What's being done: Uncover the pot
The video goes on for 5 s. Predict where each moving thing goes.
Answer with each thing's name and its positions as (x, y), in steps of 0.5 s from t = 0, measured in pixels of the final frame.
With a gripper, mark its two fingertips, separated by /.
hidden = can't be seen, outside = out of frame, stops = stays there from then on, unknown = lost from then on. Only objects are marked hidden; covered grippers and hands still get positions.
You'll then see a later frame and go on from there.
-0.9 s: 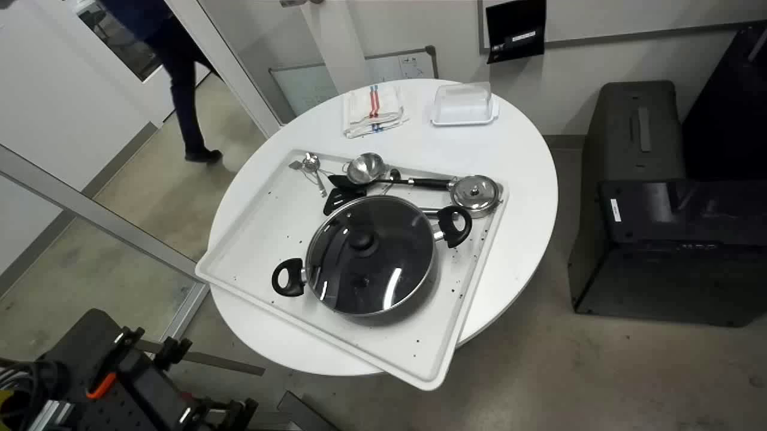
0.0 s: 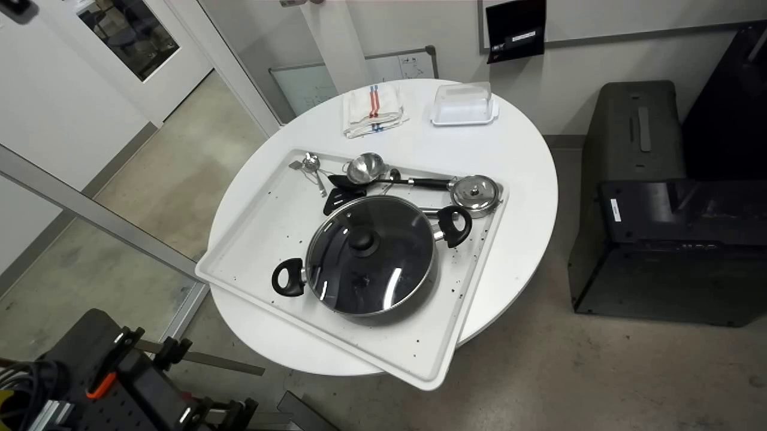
gripper: (33, 13)/outside (131, 81)/(95, 83) (221, 143)/(183, 134) (293, 174)/(254, 159) (342, 202)/(304, 186) (369, 229)/(332, 212) (379, 253)/(343, 233) (380, 264)/(344, 245) (381, 254)/(347, 237) (375, 246)/(356, 237) (375, 247)/(356, 238)

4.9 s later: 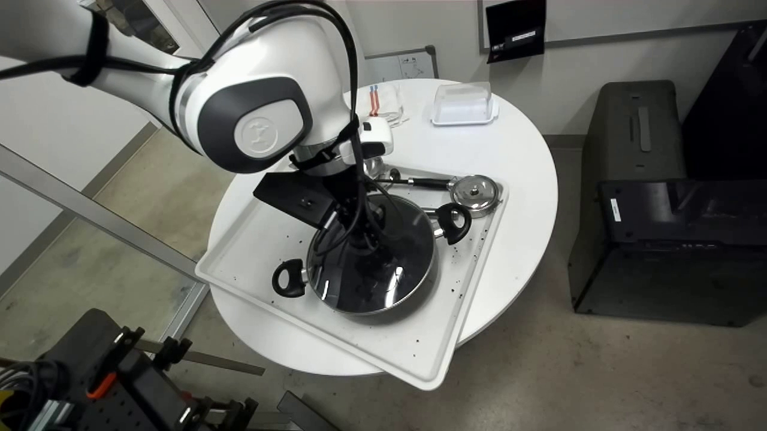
glass lid with black knob: (370, 253) (359, 242) (345, 233) (309, 232) (266, 234) (237, 232) (236, 236) (250, 246) (262, 251) (276, 250) (295, 250)
gripper: (375, 247)/(356, 238) (371, 242)/(351, 233) (351, 224)/(330, 216) (313, 219)/(293, 216) (267, 220)/(248, 223) (230, 214)/(212, 219) (232, 219)/(214, 224) (253, 232)/(236, 236) (263, 237)/(246, 241) (276, 236)/(259, 240) (294, 237)/(277, 241)

